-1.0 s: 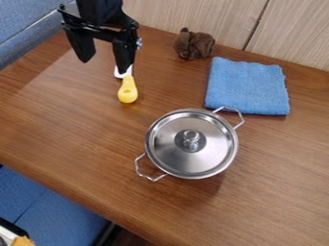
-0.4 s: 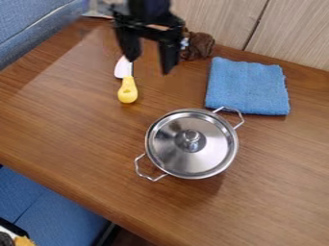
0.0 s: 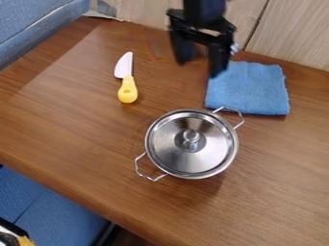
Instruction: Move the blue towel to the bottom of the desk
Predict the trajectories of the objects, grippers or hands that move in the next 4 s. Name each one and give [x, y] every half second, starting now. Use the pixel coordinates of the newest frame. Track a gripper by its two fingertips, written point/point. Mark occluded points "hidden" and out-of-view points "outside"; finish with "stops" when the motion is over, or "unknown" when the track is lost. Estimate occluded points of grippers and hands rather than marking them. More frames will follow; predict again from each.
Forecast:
blue towel: [247, 87] [247, 87] [247, 87] [241, 88] [222, 91] [187, 97] [155, 107] [119, 127] [97, 138]
black robot gripper: [182, 64]/[215, 76] [209, 73]/[238, 89] [217, 80]/[242, 100] [210, 82]/[234, 102] [191, 85]/[215, 106] [155, 93]/[181, 113] [122, 106]/[151, 125] [84, 125]/[115, 146] [59, 137]/[91, 157]

